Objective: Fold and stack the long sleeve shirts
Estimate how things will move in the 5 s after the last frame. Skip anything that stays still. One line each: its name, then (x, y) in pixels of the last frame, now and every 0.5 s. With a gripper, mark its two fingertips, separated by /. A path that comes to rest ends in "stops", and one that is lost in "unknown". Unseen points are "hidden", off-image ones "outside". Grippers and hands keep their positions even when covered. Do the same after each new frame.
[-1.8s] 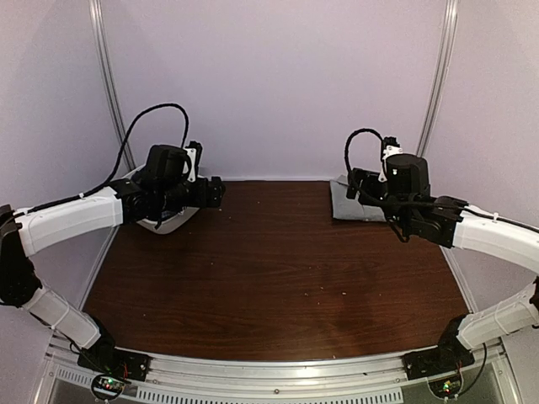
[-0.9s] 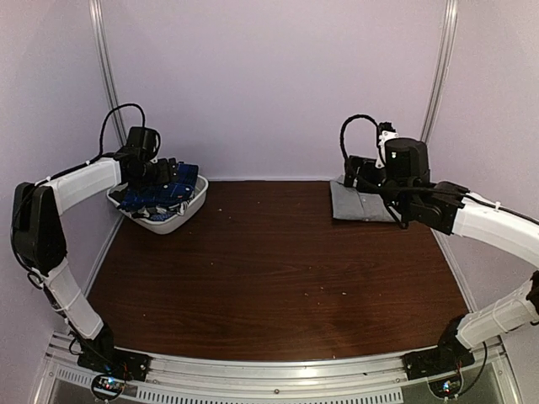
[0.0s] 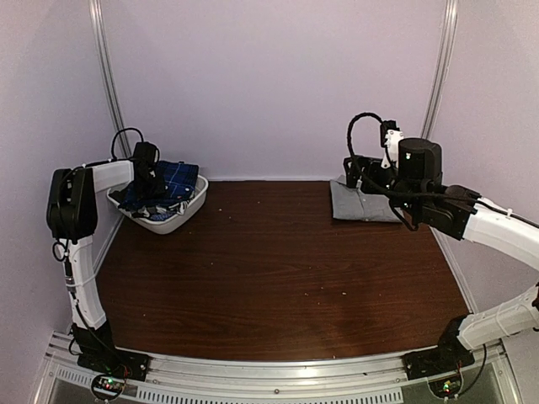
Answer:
blue plaid shirt: (160, 186) (160, 180) (169, 172) (217, 162) (282, 226) (287, 279) (286, 288) (286, 287) (286, 286) (290, 268) (301, 205)
robot's left gripper: (152, 196)/(160, 194) (153, 184)/(153, 184) (161, 151)/(161, 151) (206, 119)/(206, 119) (245, 132)/(248, 132) (240, 196)/(257, 200) (222, 276)/(237, 284) (221, 322)/(235, 331) (234, 329)/(243, 334) (259, 283)/(259, 283) (261, 170)/(261, 170)
robot's right gripper: (346, 161)/(380, 165) (347, 162)/(380, 166) (346, 163)/(379, 167) (343, 166)/(377, 169) (352, 161)/(388, 163) (338, 227)/(369, 219) (320, 319)/(343, 302) (323, 357)/(346, 341) (327, 343)/(338, 336) (329, 270)/(329, 270) (373, 132)/(374, 132)

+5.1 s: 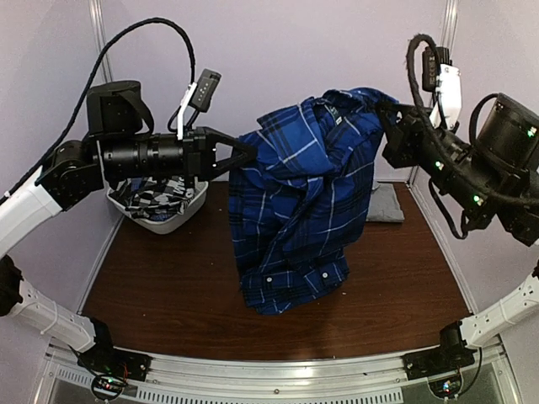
blue plaid shirt: (303, 194) (304, 236) (305, 265) (305, 265) (305, 265) (305, 265) (304, 264) (298, 262) (292, 262) (286, 267) (284, 268)
robot's left gripper: (255, 152)/(255, 152) (253, 195)/(253, 194) (235, 205)/(258, 203) (251, 257)/(272, 261) (256, 285)/(274, 288) (263, 292)/(275, 294) (262, 289)/(262, 289) (215, 251)/(216, 251) (209, 242)/(209, 242) (209, 240)/(209, 240) (205, 226)/(206, 226)
robot's right gripper: (378, 106)/(378, 106) (319, 166)/(319, 166) (318, 193)/(339, 194) (333, 221)/(355, 221) (336, 237)/(357, 237) (330, 247)/(347, 247) (337, 250)/(343, 250) (328, 262)/(339, 259) (324, 302)/(342, 294) (320, 313)/(323, 311) (304, 301)/(305, 301)

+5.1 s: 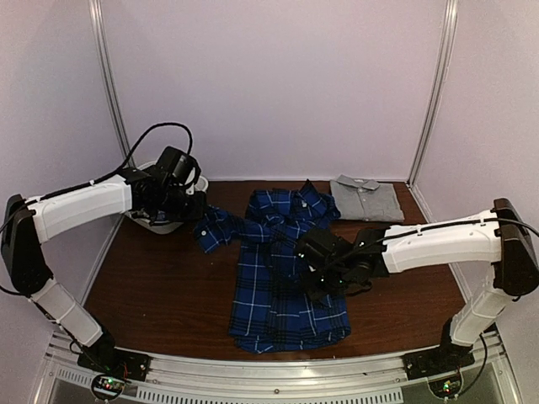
blue plaid shirt: (285, 268) (279, 250) (275, 245) (275, 244) (275, 251) stops
robot's left gripper: (202, 213)/(202, 213) (152, 129)/(152, 129) (126, 120)/(126, 120) (124, 112)/(124, 112) (168, 145)/(168, 145) (186, 173)/(199, 171) (199, 178)/(223, 178) (207, 256)/(230, 256) (210, 280)/(231, 275) (214, 284)/(227, 280) (212, 288)/(219, 287)
robot's right gripper: (310, 285)/(310, 284) (383, 173)/(383, 173) (430, 127)/(431, 127) (440, 127)/(441, 127) (407, 157)/(407, 157) (368, 187)/(383, 188) (323, 229)/(338, 227) (303, 288)/(319, 284) (300, 297)/(315, 294) (307, 292)/(308, 292) (327, 284)/(327, 284)

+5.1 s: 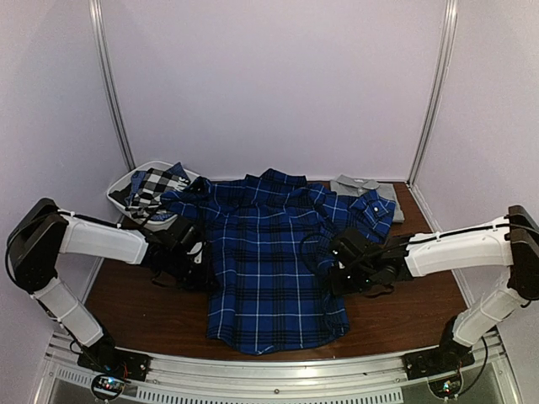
robot's left gripper: (211, 288)/(218, 287) (198, 289)/(205, 289) (186, 293)/(192, 293) (193, 284)/(198, 284) (202, 307)/(209, 307) (193, 307)/(202, 307) (186, 309)/(195, 309) (186, 309)/(195, 309) (186, 309)/(196, 309) (186, 297)/(197, 297) (222, 264)/(233, 265)
robot's right gripper: (333, 283)/(333, 283) (358, 294)/(358, 294) (362, 296)/(373, 297) (346, 243)/(359, 246) (328, 282)/(341, 283) (340, 291)/(356, 292) (342, 314)/(360, 316) (347, 314)/(347, 314) (361, 310)/(363, 310) (353, 290)/(369, 289) (325, 223)/(338, 226)

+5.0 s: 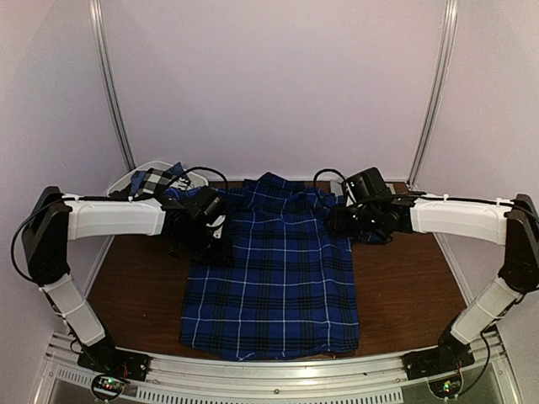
blue plaid shirt: (273, 263) (273, 263) (275, 263) (283, 262) stops
folded grey shirt: (366, 200) (366, 200) (369, 200) (383, 201) stops
robot's left gripper: (222, 264)/(233, 265) (237, 265)/(246, 266) (236, 270)/(246, 271) (249, 280)/(259, 281) (249, 282)/(259, 283) (252, 265)/(263, 265) (251, 263)/(262, 264) (252, 262)/(262, 263) (253, 260)/(263, 261) (260, 251)/(270, 252) (284, 223)/(296, 224)
robot's right gripper: (325, 223)/(338, 226) (321, 191)/(330, 194) (325, 207)/(333, 211) (344, 205)/(353, 210) (355, 176)/(369, 182) (392, 197)/(406, 203) (405, 202)/(415, 207) (401, 211)/(409, 215) (405, 208)/(406, 209) (402, 200)/(402, 200) (354, 191)/(354, 191)

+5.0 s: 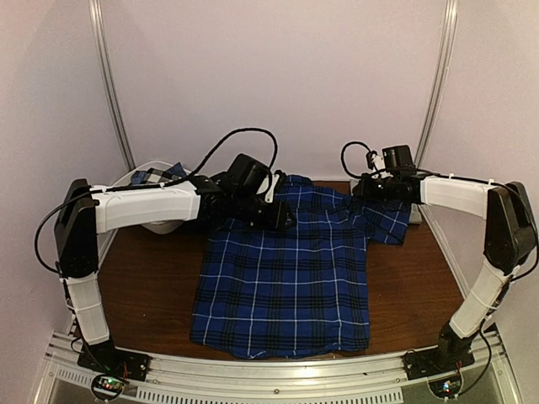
blue plaid shirt: (284, 262) (282, 263) (280, 263) (280, 262) (278, 258) (275, 254) (274, 251) (272, 251) (268, 252) (265, 251) (262, 247)
robot's left gripper: (284, 223)/(296, 224) (291, 212)/(308, 213) (294, 209)/(312, 210) (301, 207)/(302, 207) (284, 177)/(284, 177) (253, 144)/(254, 144) (234, 143)/(234, 143) (230, 142)/(231, 142) (224, 141)/(224, 141) (222, 137)/(222, 137) (217, 126)/(217, 126)
robot's right gripper: (354, 191)/(354, 191) (317, 183)/(317, 183) (303, 186)/(303, 186) (300, 187)/(305, 189) (344, 210)/(356, 214) (355, 284)/(368, 286) (350, 308)/(362, 309) (352, 325)/(355, 325) (352, 322)/(362, 322) (355, 325)/(355, 325) (310, 314)/(310, 314)

